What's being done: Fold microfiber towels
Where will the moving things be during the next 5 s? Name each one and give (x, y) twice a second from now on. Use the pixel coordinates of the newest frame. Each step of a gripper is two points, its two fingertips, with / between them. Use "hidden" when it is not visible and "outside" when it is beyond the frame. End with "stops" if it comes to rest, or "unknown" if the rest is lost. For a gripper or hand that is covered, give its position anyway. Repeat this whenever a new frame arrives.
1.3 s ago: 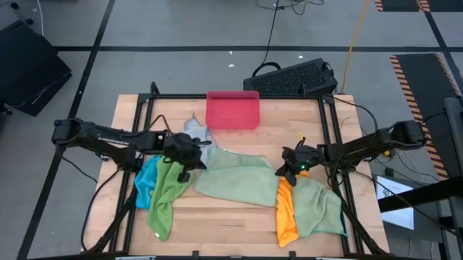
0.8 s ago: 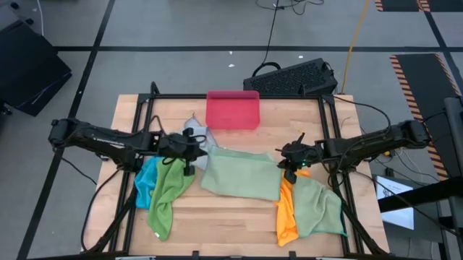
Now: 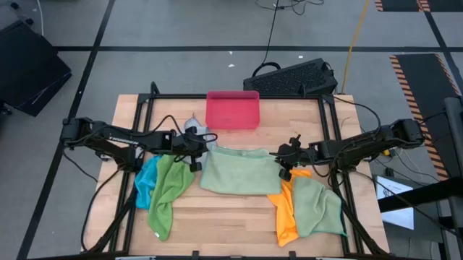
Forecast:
robot's left gripper: (208, 150)/(208, 151) (205, 148)/(205, 148) (204, 144)/(204, 144) (204, 144)/(204, 145) (210, 158)/(211, 162) (210, 175)/(210, 179) (203, 187)/(202, 192) (208, 181)/(208, 186) (207, 188)/(206, 200) (209, 190)/(207, 200) (210, 193)/(209, 193)
robot's right gripper: (274, 160)/(275, 159) (277, 153)/(277, 153) (278, 149)/(278, 148) (278, 149)/(278, 148) (269, 162)/(270, 158) (261, 174)/(262, 172) (266, 189)/(266, 189) (263, 180)/(264, 179) (265, 184)/(265, 183) (255, 191)/(256, 190) (238, 193)/(238, 192)

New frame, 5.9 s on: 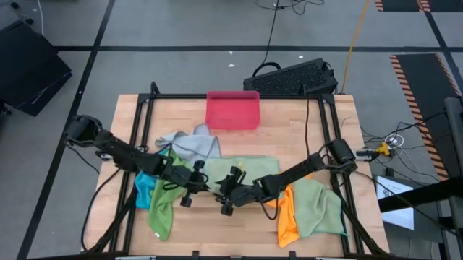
pale green towel with white tag: (241, 178) (241, 178) (244, 175) (247, 173) (247, 171) (233, 172) (219, 174) (225, 172) (231, 169) (235, 168) (235, 167)
robot's left gripper: (211, 190)/(211, 191) (213, 189)/(213, 190) (214, 173)/(214, 182) (212, 159)/(214, 173) (222, 152)/(224, 166) (227, 151)/(227, 152) (207, 181)/(207, 181) (204, 179)/(204, 179) (216, 142)/(216, 142) (224, 137)/(224, 138) (225, 134)/(225, 136)
robot's right gripper: (213, 192)/(216, 183) (214, 186)/(215, 183) (221, 177)/(222, 177) (231, 164)/(231, 163) (231, 155)/(231, 155) (232, 155)/(233, 155) (231, 167)/(231, 167) (234, 179)/(234, 179) (240, 149)/(241, 148) (245, 144)/(245, 144) (246, 142)/(247, 142)

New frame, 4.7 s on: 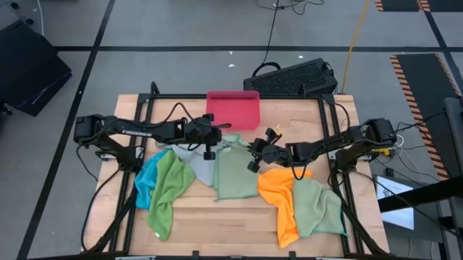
pale green towel with white tag: (235, 168) (235, 167) (236, 167) (236, 166) (237, 171) (237, 187) stops
light gray towel: (194, 152) (194, 152) (194, 152) (194, 153) (194, 155) (198, 162) stops
robot's left gripper: (225, 136)/(225, 136) (222, 130)/(223, 136) (214, 130)/(217, 142) (216, 173)/(215, 178) (218, 192)/(218, 194) (217, 203)/(216, 204) (217, 216)/(213, 226) (222, 217)/(219, 227) (222, 210)/(222, 210) (212, 199)/(212, 199) (210, 205)/(210, 205)
robot's right gripper: (246, 143)/(247, 143) (246, 143)/(247, 142) (248, 143)/(254, 135) (245, 165)/(248, 160) (244, 178)/(246, 174) (247, 190)/(248, 186) (252, 197)/(253, 193) stops

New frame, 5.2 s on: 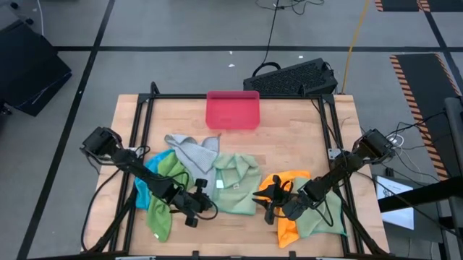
robot's left gripper: (212, 205)/(212, 206) (212, 205)/(211, 208) (212, 187)/(210, 197) (219, 162)/(218, 173) (222, 155)/(222, 157) (224, 143)/(224, 145) (219, 138)/(221, 146) (223, 163)/(222, 173) (224, 169)/(224, 179) (225, 174)/(225, 177) (226, 169)/(226, 169)
robot's right gripper: (252, 199)/(253, 195) (252, 199)/(253, 195) (251, 199)/(252, 195) (234, 201)/(235, 197) (230, 199)/(230, 195) (230, 203)/(230, 201) (229, 201)/(229, 200) (229, 200)/(230, 198) (230, 201)/(230, 196) (227, 204)/(228, 201) (229, 202)/(229, 201)

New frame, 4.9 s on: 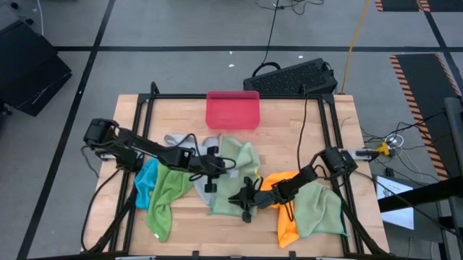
robot's left gripper: (226, 171)/(226, 171) (224, 154)/(224, 154) (223, 144)/(223, 145) (223, 146)/(223, 146) (222, 146)/(222, 146) (223, 144)/(223, 145) (224, 140)/(224, 141) (224, 139)/(224, 139) (224, 139)/(224, 140) (223, 139)/(223, 139) (222, 135)/(223, 139)
robot's right gripper: (229, 201)/(229, 200) (231, 209)/(231, 209) (231, 209)/(231, 209) (230, 208)/(230, 203) (234, 215)/(234, 209) (233, 209)/(233, 203) (231, 196)/(232, 190) (234, 194)/(234, 192) stops

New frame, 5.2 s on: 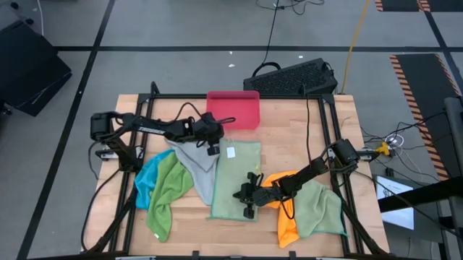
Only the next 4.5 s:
robot's left gripper: (221, 131)/(223, 136) (221, 159)/(221, 165) (216, 193)/(215, 200) (215, 206)/(213, 219) (216, 206)/(213, 218) (219, 205)/(218, 218) (225, 208)/(225, 222) (236, 202)/(237, 220) (233, 193)/(236, 206) (229, 199)/(231, 209)
robot's right gripper: (233, 196)/(233, 196) (232, 195)/(232, 195) (247, 222)/(246, 218) (259, 229)/(256, 218) (255, 222)/(252, 215) (253, 217)/(253, 217) (248, 213)/(248, 213) (244, 203)/(244, 203) (245, 193)/(245, 193) (245, 192)/(245, 192)

